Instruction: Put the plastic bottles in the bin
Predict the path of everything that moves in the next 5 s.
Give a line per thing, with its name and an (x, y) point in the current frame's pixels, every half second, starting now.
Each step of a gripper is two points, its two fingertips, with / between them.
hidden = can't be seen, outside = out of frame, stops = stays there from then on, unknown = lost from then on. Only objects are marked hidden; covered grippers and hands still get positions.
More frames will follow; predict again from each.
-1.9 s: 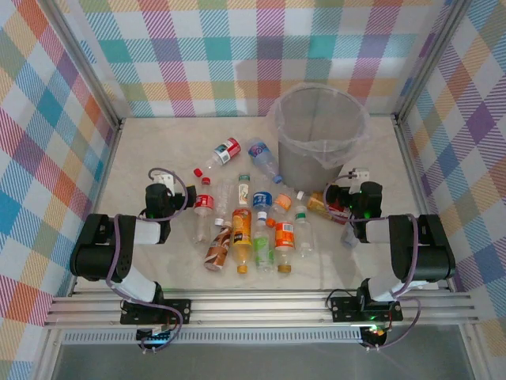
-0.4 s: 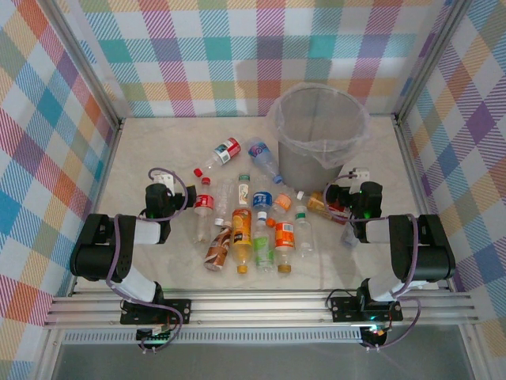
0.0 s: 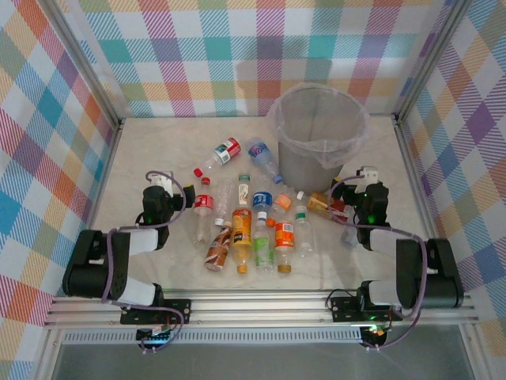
clear bluish bottle: (354, 225) (354, 225) (354, 225) (354, 225) (354, 225) (355, 225) (357, 225) (359, 224) (367, 212) (383, 180) (373, 142)
robot's left gripper: (161, 187)/(188, 186) (186, 168)/(214, 171) (231, 170)/(252, 182) (270, 173)/(287, 190) (274, 182)/(292, 200) (269, 182)/(286, 203) (279, 197)/(292, 219) (280, 198)/(293, 220) (279, 193)/(294, 214) (267, 178)/(285, 201) (261, 169)/(282, 192)
robot's right gripper: (339, 178)/(366, 179) (354, 178)/(381, 190) (357, 192)/(380, 206) (359, 202)/(377, 216) (357, 207)/(373, 220) (354, 206)/(369, 218) (353, 212)/(367, 224) (354, 215)/(367, 226) (363, 206)/(376, 216) (381, 169)/(396, 178) (373, 121)/(390, 127)

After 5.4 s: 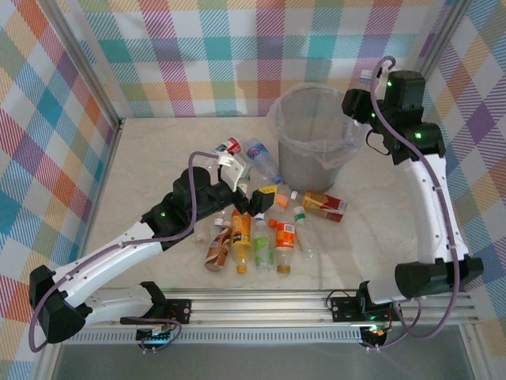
clear bluish bottle: (359, 109) (336, 102) (323, 113) (317, 127) (315, 138) hidden hidden hidden hidden hidden hidden
robot's left gripper: (253, 164)/(276, 187) (249, 163)/(273, 185) (251, 167)/(274, 189) (251, 169)/(275, 191) (252, 168)/(275, 191) (253, 170)/(276, 193) (252, 172)/(274, 196) (247, 172)/(270, 195) (240, 178)/(261, 203) (240, 199)/(257, 226) (242, 199)/(259, 226)
robot's right gripper: (349, 97)/(366, 100) (325, 89)/(341, 90) (313, 107)/(327, 108) (308, 126)/(322, 126) (305, 137)/(319, 137) (305, 147)/(318, 147) (303, 148)/(321, 148) (303, 139)/(326, 139) (309, 128)/(333, 126) (309, 163)/(334, 158) (308, 216)/(331, 211)

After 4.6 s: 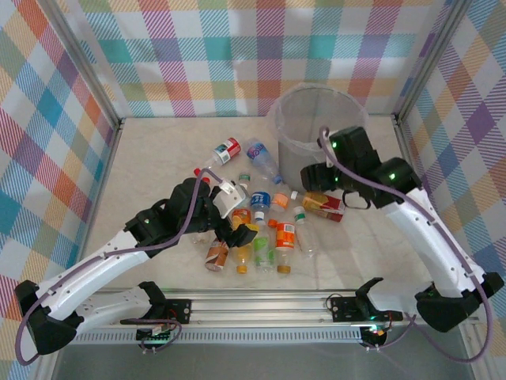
clear bottle with green neck band: (305, 233) (305, 233) (305, 233) (305, 233) (305, 234) (310, 228) (301, 199) (293, 158) (299, 128) (304, 113) (305, 122)
robot's left gripper: (241, 200)/(257, 227) (242, 199)/(259, 226) (242, 200)/(259, 226) (242, 199)/(259, 226) (242, 199)/(259, 225) (241, 197)/(260, 221) (246, 178)/(267, 202) (256, 168)/(277, 192) (250, 171)/(271, 194) (245, 168)/(268, 191) (248, 172)/(271, 195)
robot's right gripper: (308, 174)/(332, 169) (307, 221)/(329, 216) (299, 237)/(321, 233) (296, 240)/(317, 237) (298, 241)/(314, 238) (302, 237)/(318, 234) (295, 211)/(311, 208) (285, 173)/(302, 169) (286, 133)/(303, 129) (301, 117)/(318, 115) (305, 125)/(320, 124)

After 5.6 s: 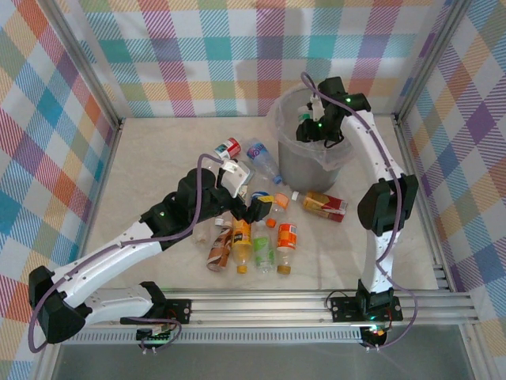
orange-label bottle with gold cap: (285, 245) (285, 245) (285, 245) (285, 245) (285, 245) (285, 245) (285, 245) (286, 245) (287, 245) (289, 245) (293, 238)
robot's left gripper: (250, 174)/(272, 197) (250, 174)/(272, 197) (251, 174)/(272, 197) (250, 175)/(272, 198) (251, 174)/(272, 200) (247, 194)/(263, 222) (240, 210)/(255, 237) (240, 211)/(256, 237) (240, 211)/(256, 237) (240, 211)/(256, 237) (241, 204)/(258, 230)
robot's right gripper: (302, 141)/(316, 141) (300, 149)/(316, 150) (298, 149)/(318, 150) (303, 136)/(324, 137) (314, 139)/(335, 139) (308, 183)/(329, 181) (295, 219)/(317, 219) (279, 234)/(301, 237) (275, 236)/(295, 240) (279, 238)/(295, 241) (288, 233)/(304, 234)

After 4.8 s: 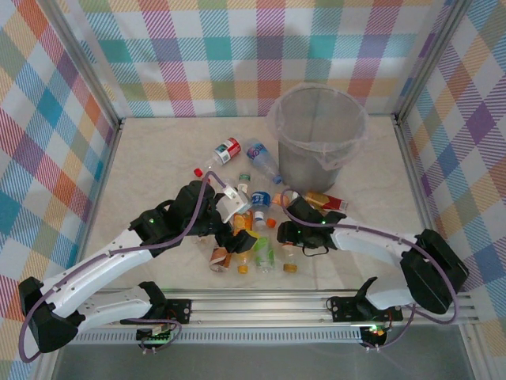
orange-label bottle with gold cap: (289, 245) (300, 227) (302, 194) (315, 140) (325, 110) (325, 108) (330, 120) (328, 135) (327, 140) (327, 145) (327, 146)
robot's left gripper: (241, 209)/(257, 235) (246, 187)/(265, 213) (260, 173)/(279, 197) (258, 172)/(278, 194) (255, 171)/(277, 193) (257, 173)/(278, 195) (259, 176)/(279, 199) stops
robot's right gripper: (282, 235)/(298, 238) (291, 219)/(307, 219) (292, 186)/(309, 182) (306, 131)/(325, 127) (318, 99)/(336, 97) (318, 98)/(334, 97) (322, 114)/(337, 112) (323, 132)/(337, 128) (322, 140)/(336, 136) (322, 144)/(337, 139) (321, 146)/(339, 140)

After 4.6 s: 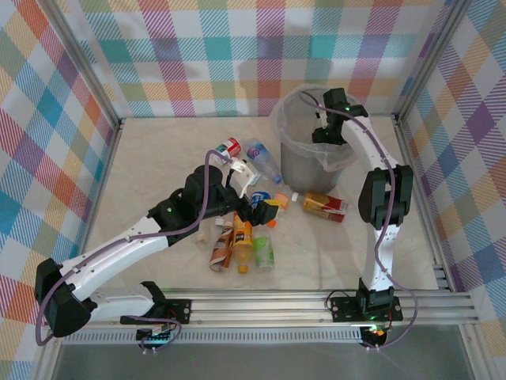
bottle with light green label: (263, 246) (263, 246) (263, 246) (263, 246) (263, 246) (263, 246) (263, 246) (263, 246) (263, 246) (265, 246) (274, 246)
robot's left gripper: (260, 179)/(279, 203) (260, 179)/(279, 203) (259, 178)/(278, 202) (256, 176)/(275, 201) (248, 181)/(267, 208) (224, 205)/(240, 234) (222, 215)/(238, 243) stops
robot's right gripper: (321, 144)/(337, 140) (321, 146)/(339, 140) (319, 134)/(337, 129) (318, 133)/(338, 129) (311, 161)/(332, 157) (294, 204)/(313, 202) (274, 229)/(294, 229) (255, 243)/(277, 242) (254, 248)/(275, 247) (257, 246)/(277, 244) (267, 247)/(285, 244)

